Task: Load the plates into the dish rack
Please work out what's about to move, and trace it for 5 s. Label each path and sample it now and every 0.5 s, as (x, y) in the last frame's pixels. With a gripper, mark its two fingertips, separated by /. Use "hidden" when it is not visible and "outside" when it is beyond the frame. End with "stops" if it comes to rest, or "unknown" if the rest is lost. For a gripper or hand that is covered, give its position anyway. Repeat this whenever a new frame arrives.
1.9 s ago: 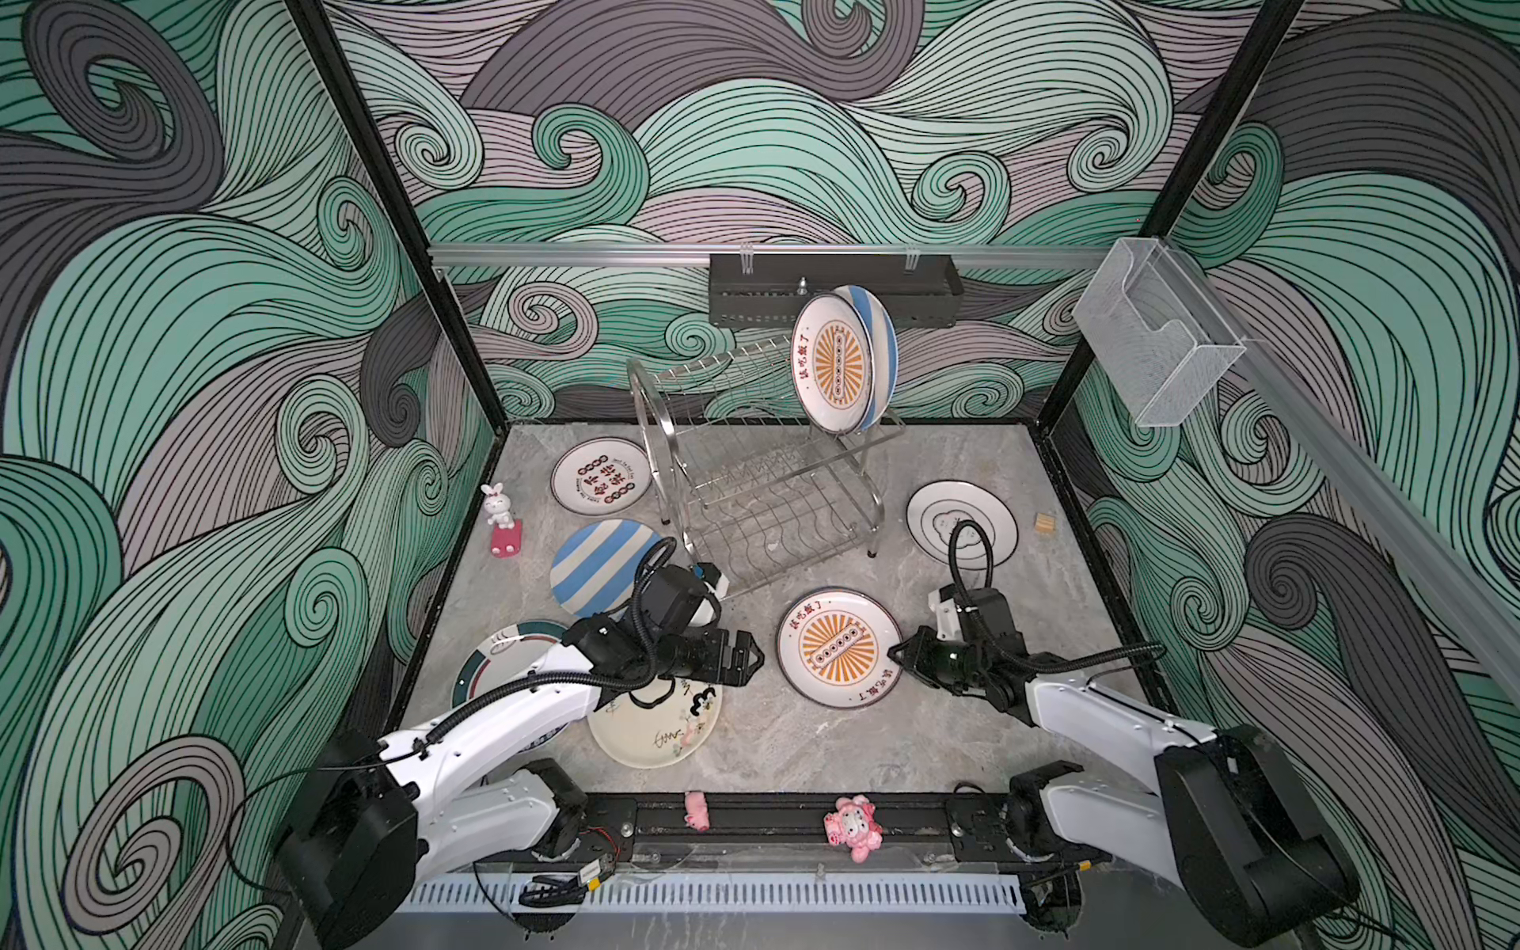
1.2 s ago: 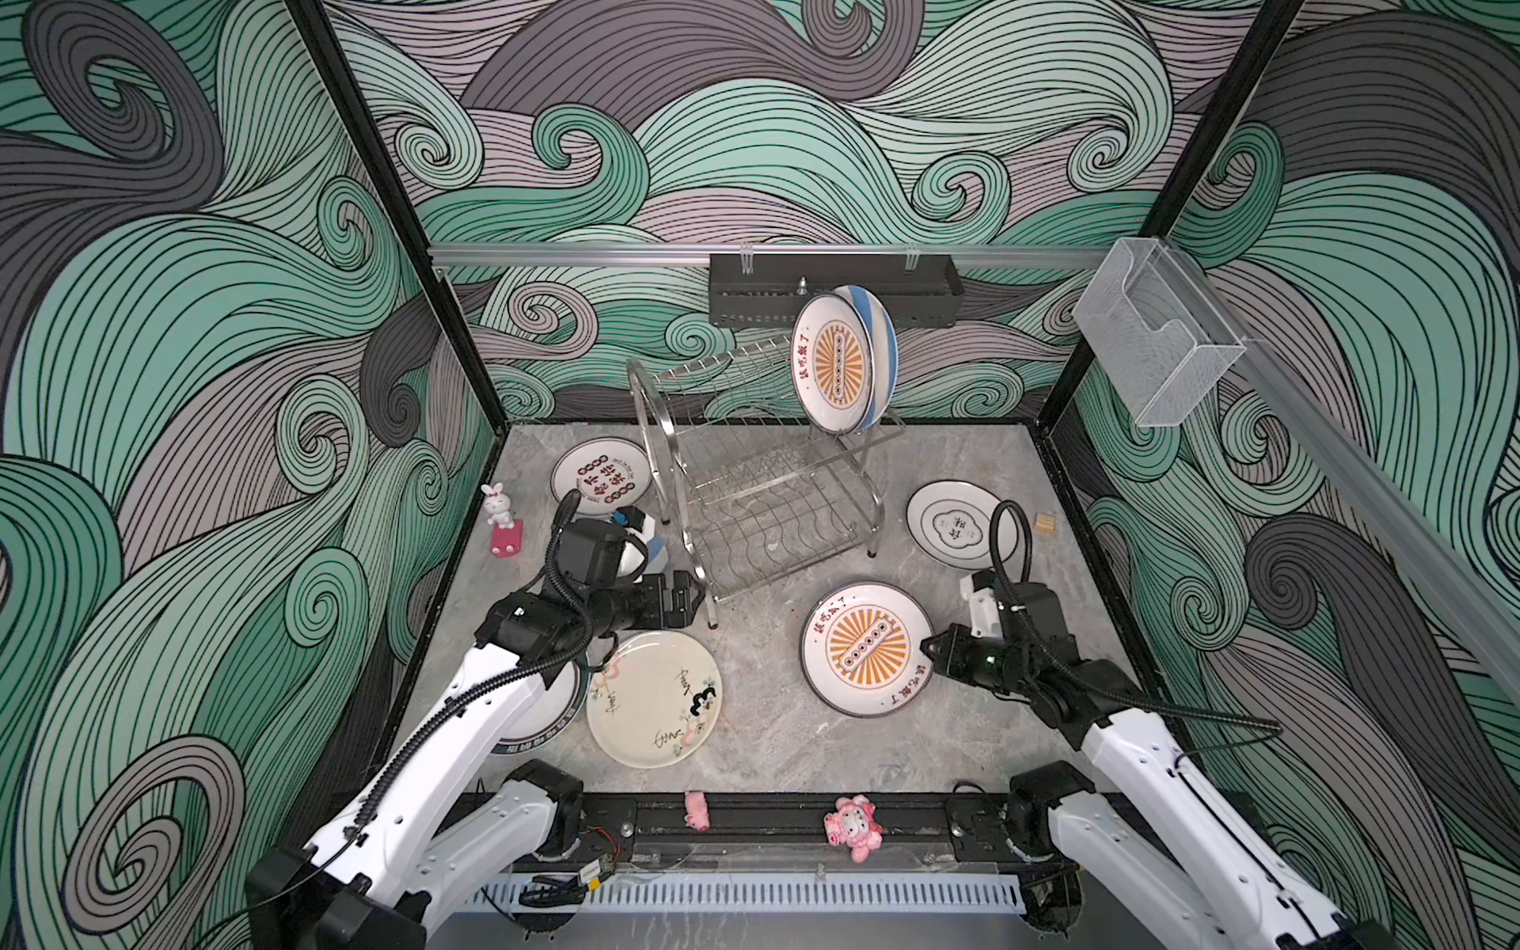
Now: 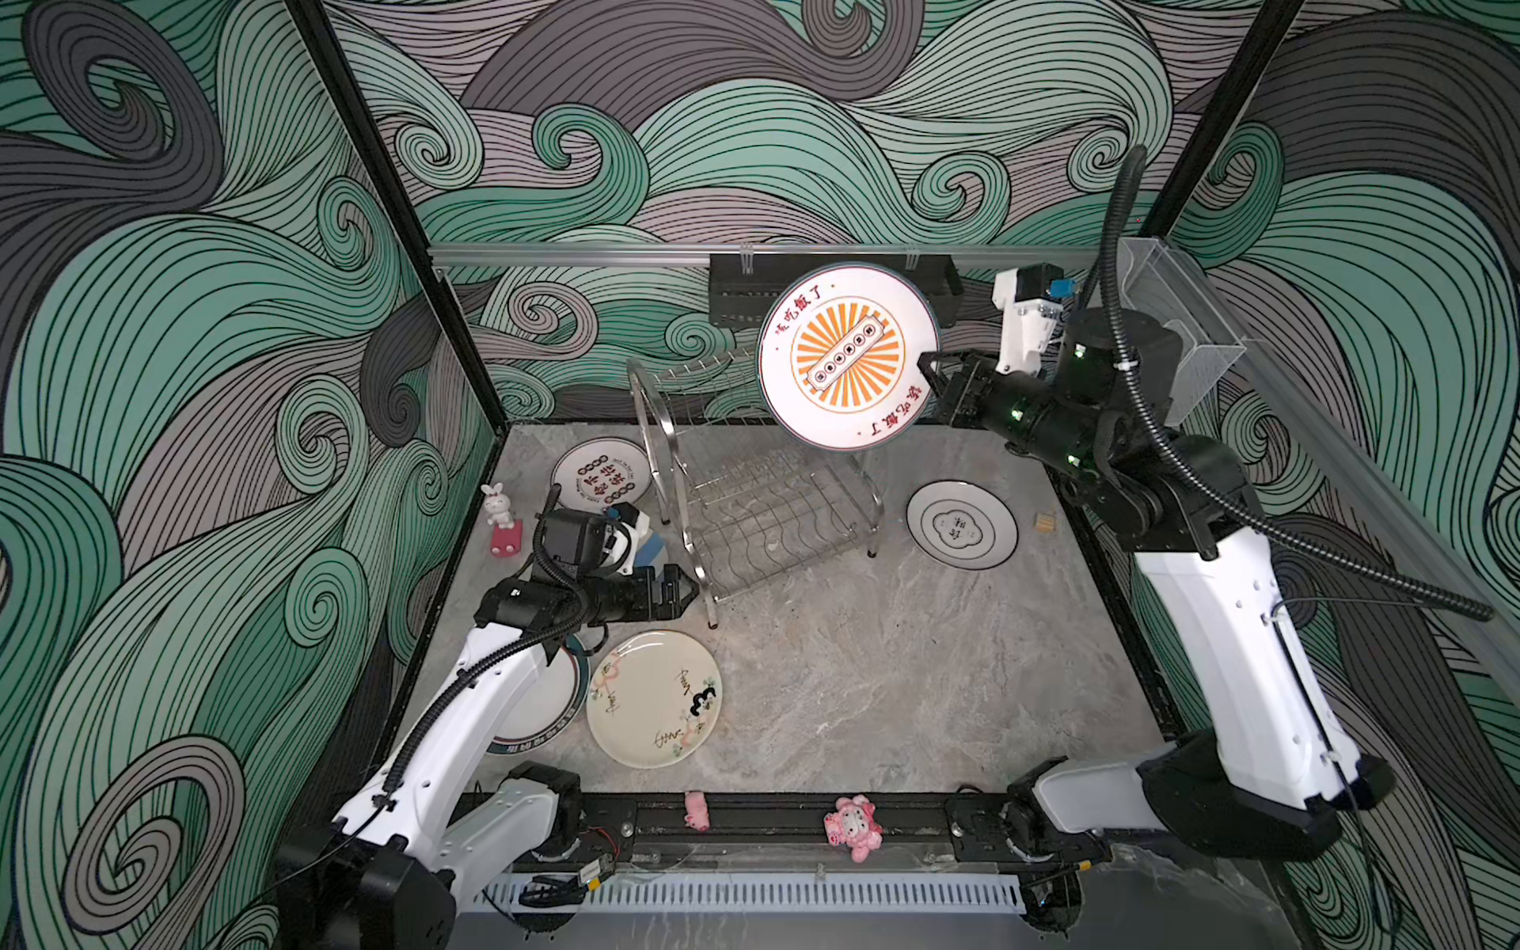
white plate with orange sunburst: (848, 356) (796, 330) (802, 330) (805, 340) (809, 351) (816, 360) stops
robot's right gripper: (923, 360)/(926, 361) (848, 323)/(852, 322) (853, 318)/(857, 317) (835, 334)/(839, 333) (833, 345)/(837, 344) (837, 357)/(849, 355) (834, 362)/(860, 357) (815, 359)/(866, 347) (853, 348)/(932, 333) (939, 481)/(1017, 476) (929, 570)/(995, 579)

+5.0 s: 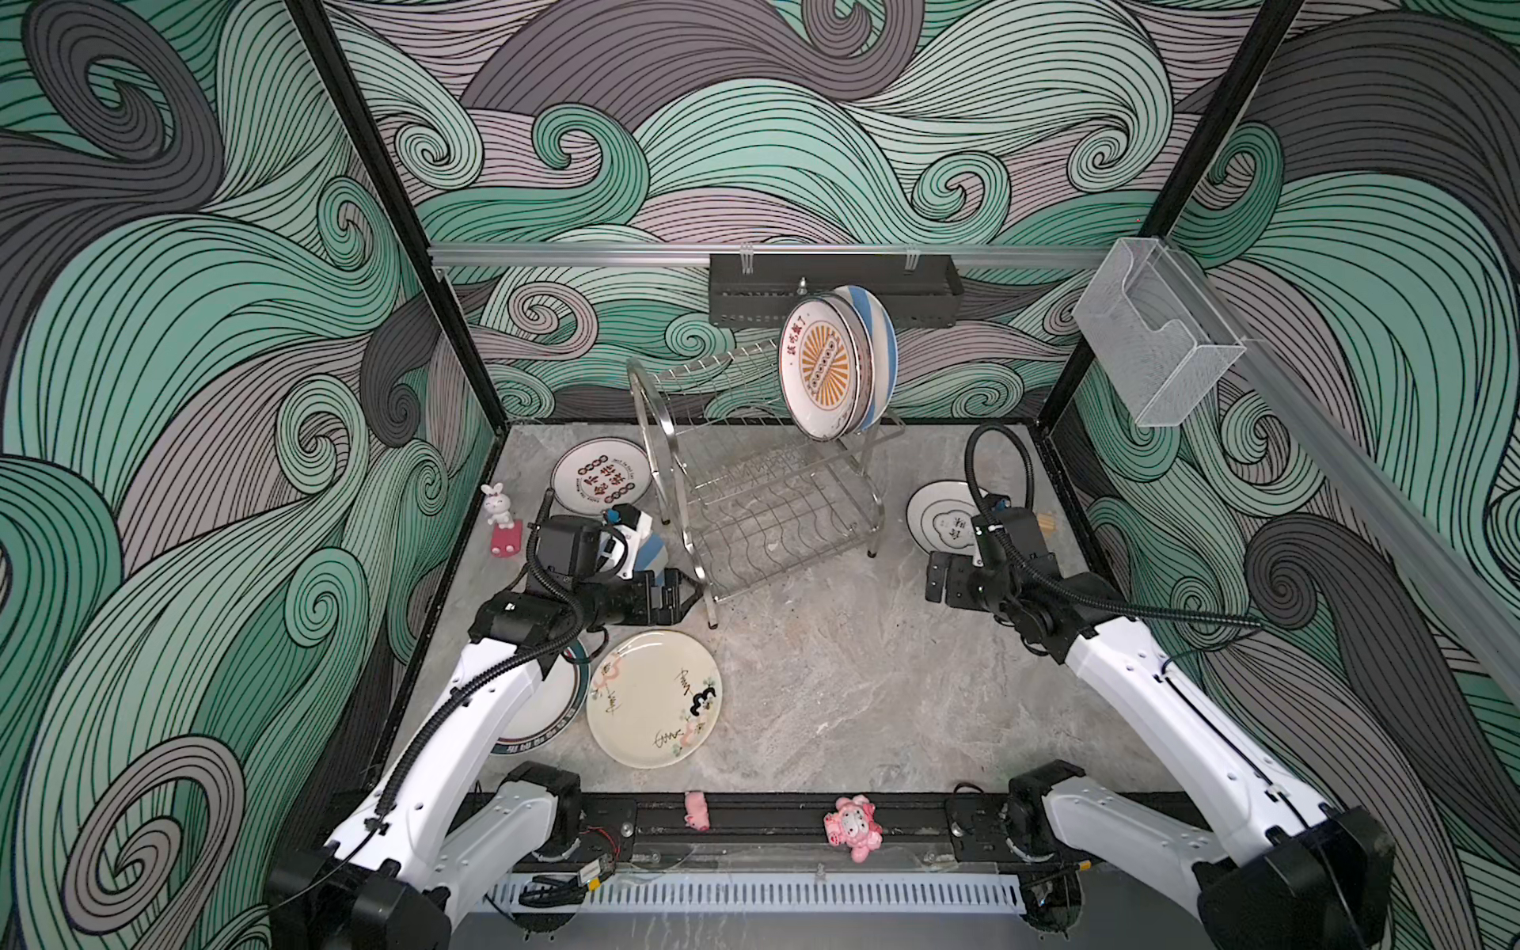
white plate with black outline: (962, 522) (962, 522) (962, 522) (962, 522) (958, 533) (946, 565) (931, 602) (906, 643) (874, 670) stops
robot's left gripper: (651, 589)/(701, 589) (648, 586)/(698, 587) (646, 587)/(697, 588) (646, 587)/(697, 588) (646, 587)/(697, 588) (646, 588)/(697, 588) (648, 589)/(698, 589) (651, 610)/(700, 604) (672, 631)/(721, 627) (698, 660)/(748, 661) (721, 664)/(770, 671)
robot's right gripper: (929, 570)/(995, 579) (909, 545)/(961, 562) (910, 524)/(957, 545) (904, 529)/(950, 551) (900, 536)/(945, 557) (893, 569)/(938, 591) (869, 618)/(917, 634) (809, 638)/(855, 643) (776, 652)/(820, 657) (785, 653)/(831, 657) (871, 647)/(925, 659)

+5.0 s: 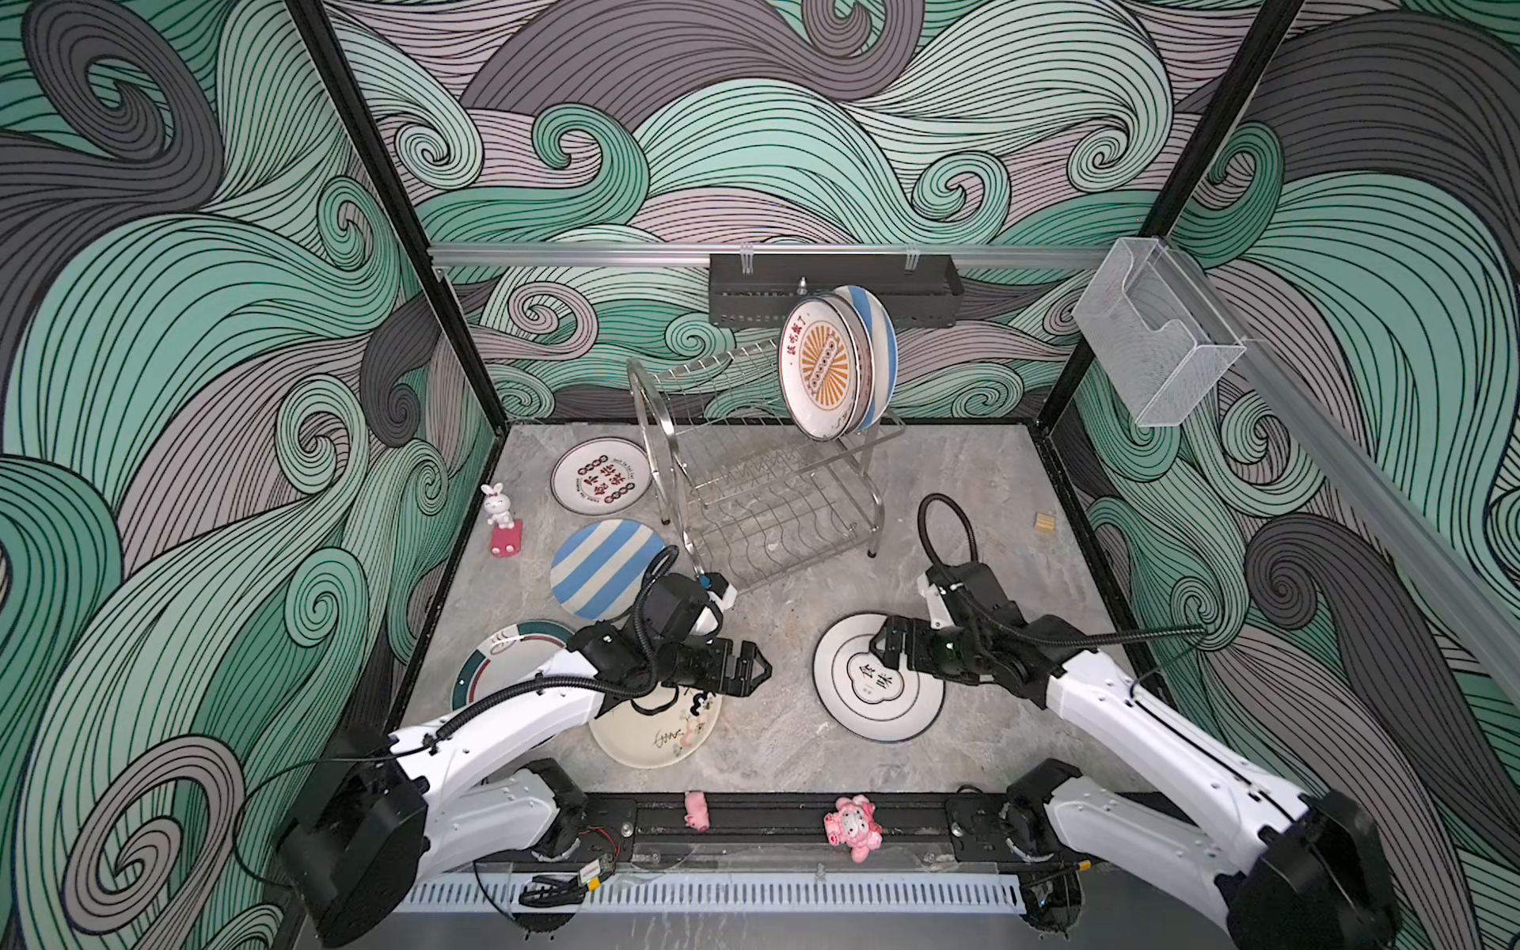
white plate with black outline: (876, 674) (876, 674) (876, 674) (876, 674) (862, 663) (866, 661) (861, 626) (836, 552) (811, 478) (802, 415) (805, 358)
robot's left gripper: (721, 664)/(770, 671) (751, 658)/(801, 670) (769, 651)/(819, 664) (782, 647)/(832, 660) (798, 652)/(844, 665) (801, 660)/(847, 674) (795, 646)/(846, 663) (726, 627)/(778, 638) (654, 597)/(703, 590) stops
robot's right gripper: (871, 647)/(925, 659) (912, 684)/(966, 701) (911, 682)/(951, 705) (915, 685)/(932, 698) (914, 676)/(916, 678) (915, 676)/(917, 678) (931, 646)/(934, 648) (934, 595)/(937, 595) (891, 496)/(894, 496) (877, 350)/(882, 350) (848, 331)/(852, 330)

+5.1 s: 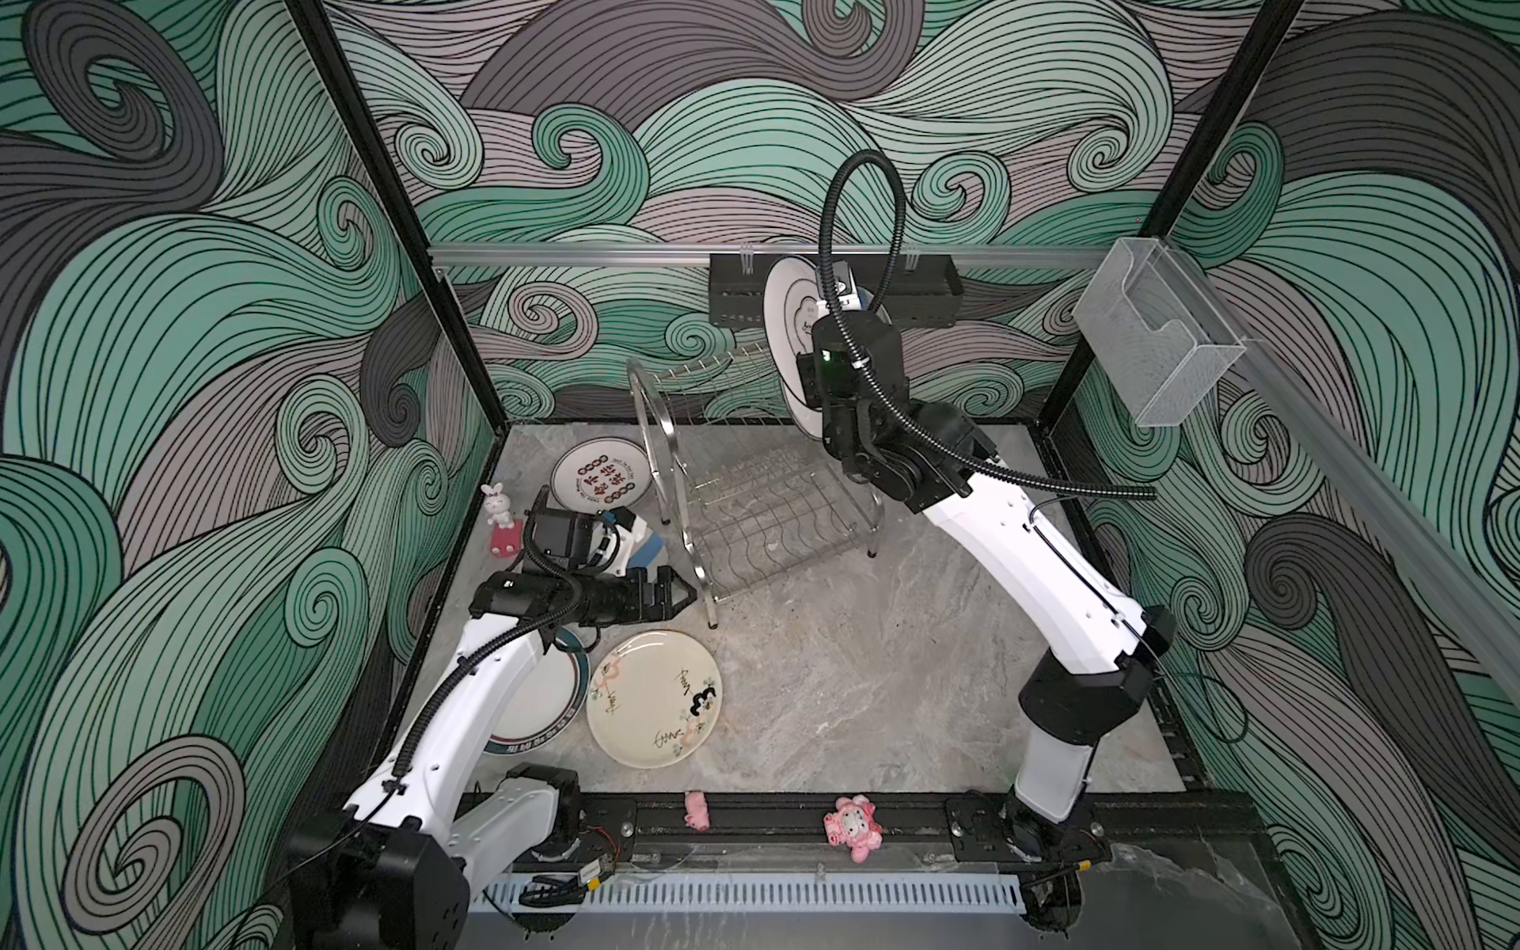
robot's left gripper: (647, 601)/(694, 594) (646, 599)/(694, 594) (646, 599)/(693, 594) (645, 599)/(693, 594) (644, 598)/(692, 593) (632, 603)/(684, 597) (602, 603)/(659, 587) (586, 627)/(643, 602) (584, 651)/(639, 621) (586, 672)/(640, 639) (590, 676)/(641, 641)
robot's right gripper: (846, 330)/(850, 329) (836, 330)/(840, 329) (824, 344)/(828, 343) (824, 358)/(828, 358) (814, 370)/(842, 366) (810, 363)/(870, 352) (833, 448)/(901, 424) (806, 594)/(853, 570) (777, 641)/(815, 636) (742, 670)/(778, 677) (723, 667)/(760, 677)

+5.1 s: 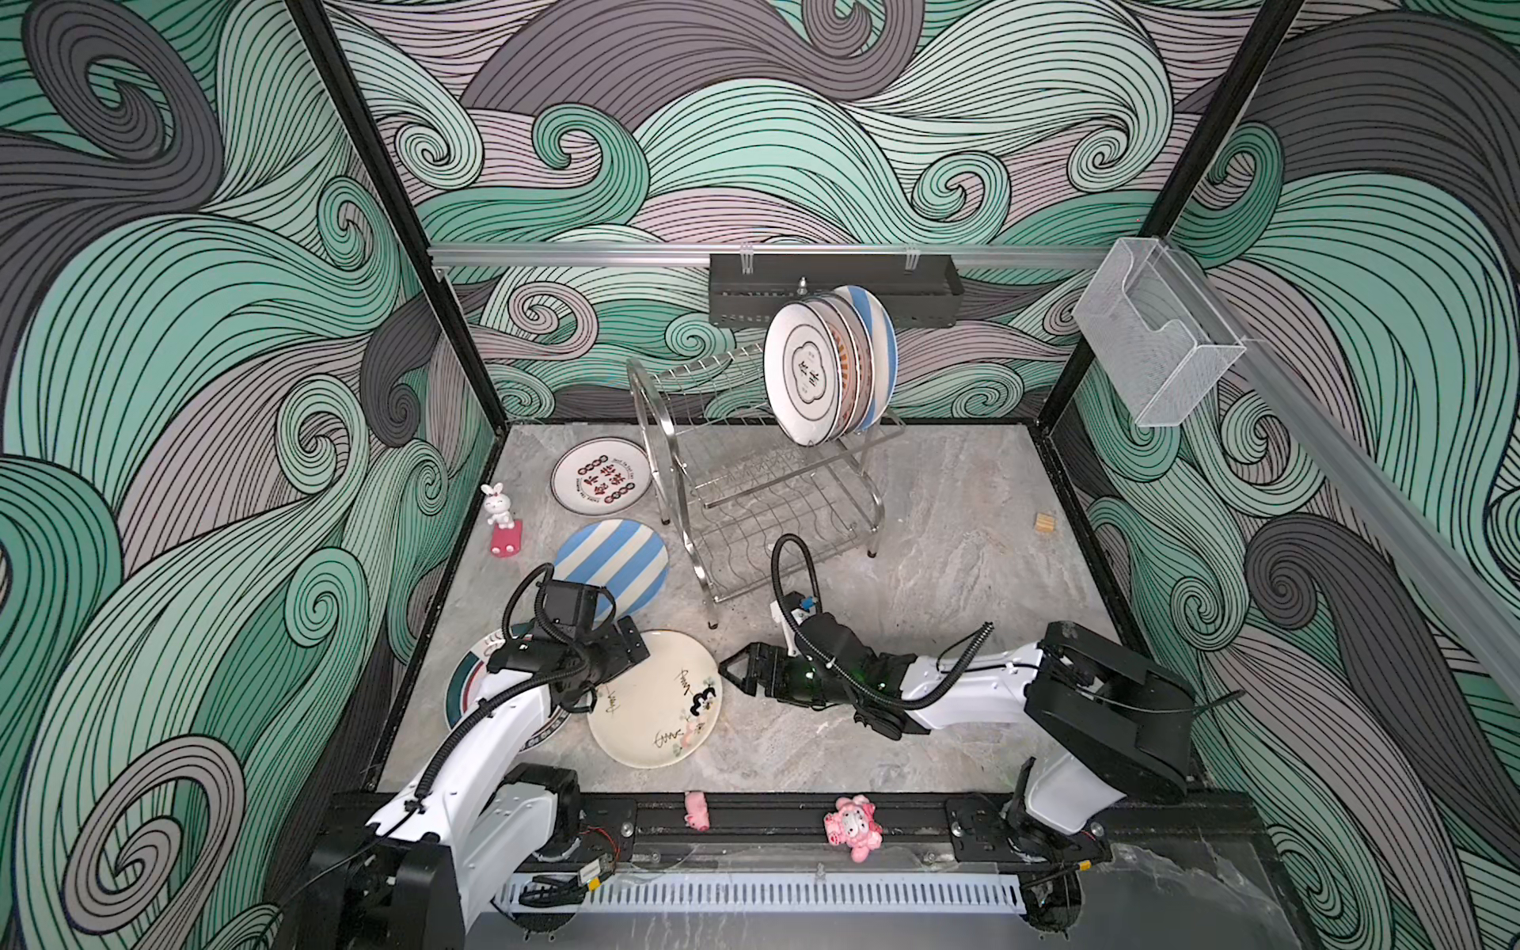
cream floral plate: (653, 698) (658, 698) (670, 699) (676, 698) (682, 699) (690, 701) (711, 695) (789, 655) (837, 601) (846, 536) (836, 442)
robot's left gripper: (590, 678)/(642, 643) (596, 682)/(647, 648) (608, 694)/(658, 661) (614, 696)/(664, 665) (614, 698)/(665, 667) (608, 696)/(659, 664) (603, 666)/(655, 636) (625, 597)/(679, 583) (629, 602)/(683, 597) stops
robot's right gripper: (720, 670)/(757, 679) (724, 669)/(761, 679) (717, 673)/(752, 681) (705, 682)/(733, 686) (715, 685)/(728, 689) (722, 688)/(725, 688) (758, 691)/(761, 692) (843, 652)/(846, 653) (895, 593)/(898, 593) (915, 534)/(918, 533) (891, 429)/(894, 428)

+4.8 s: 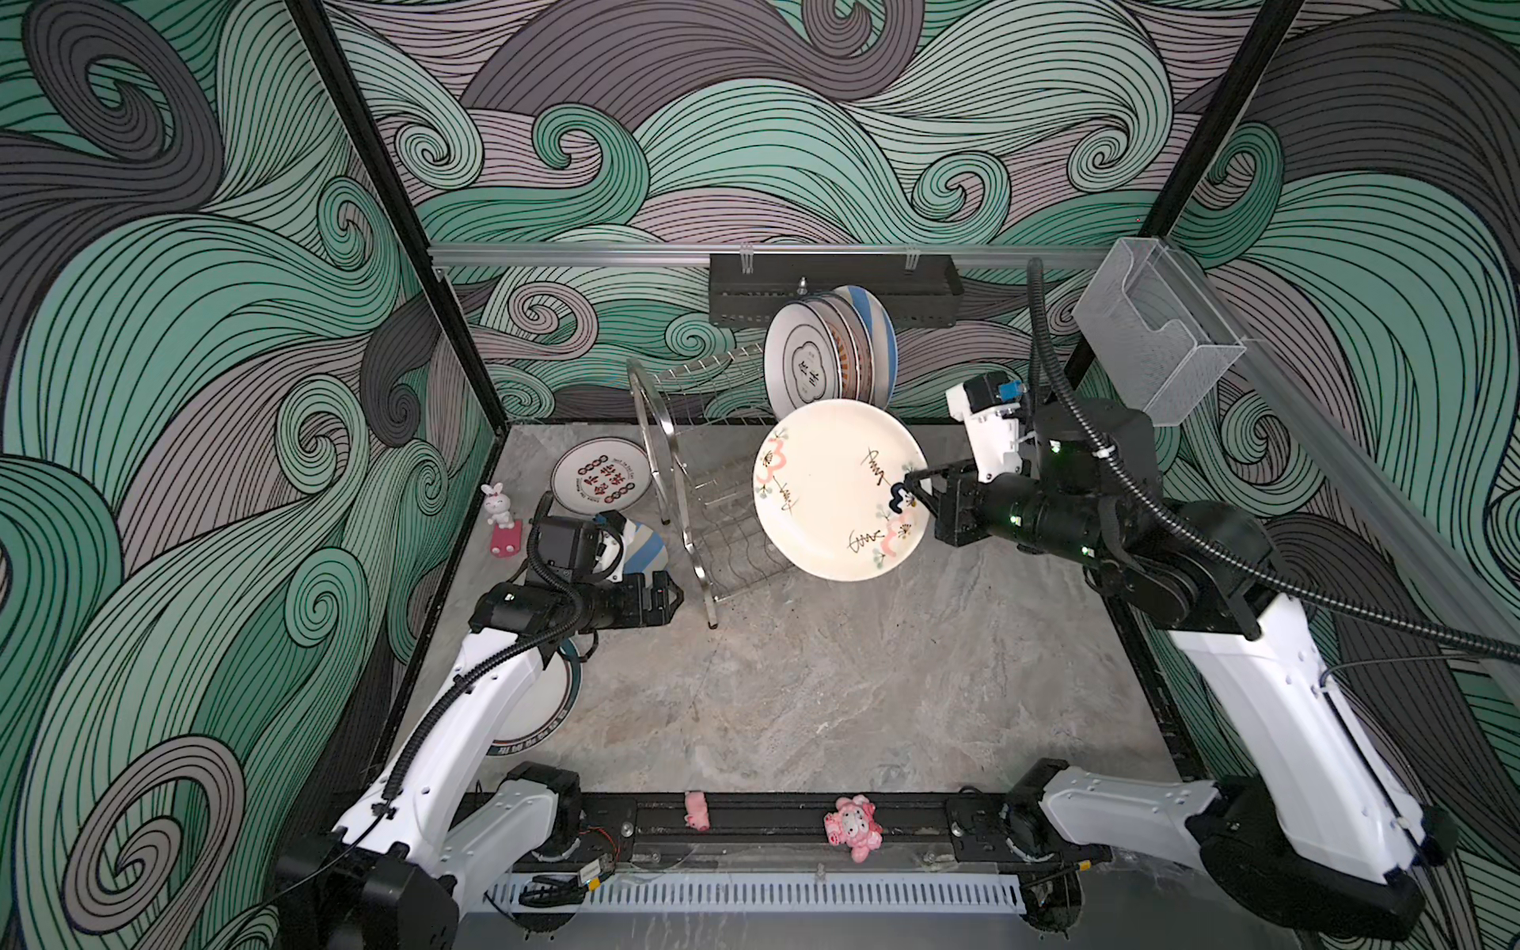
cream floral plate: (841, 489) (829, 370) (789, 362) (783, 366) (780, 367) stops
robot's left gripper: (628, 601)/(683, 596) (630, 601)/(685, 597) (632, 601)/(686, 597) (634, 601)/(687, 597) (634, 601)/(687, 596) (633, 601)/(687, 596) (633, 601)/(686, 596) (629, 600)/(683, 594) (613, 600)/(669, 592) (595, 615)/(653, 596) (569, 656)/(627, 627)
robot's right gripper: (909, 479)/(912, 478) (885, 364)/(889, 363) (836, 338)/(840, 337) (823, 337)/(827, 336) (817, 340)/(821, 338) (815, 352)/(819, 351) (808, 346)/(830, 341) (804, 341)/(839, 331) (820, 433)/(873, 407) (847, 603)/(893, 563) (840, 629)/(882, 593)

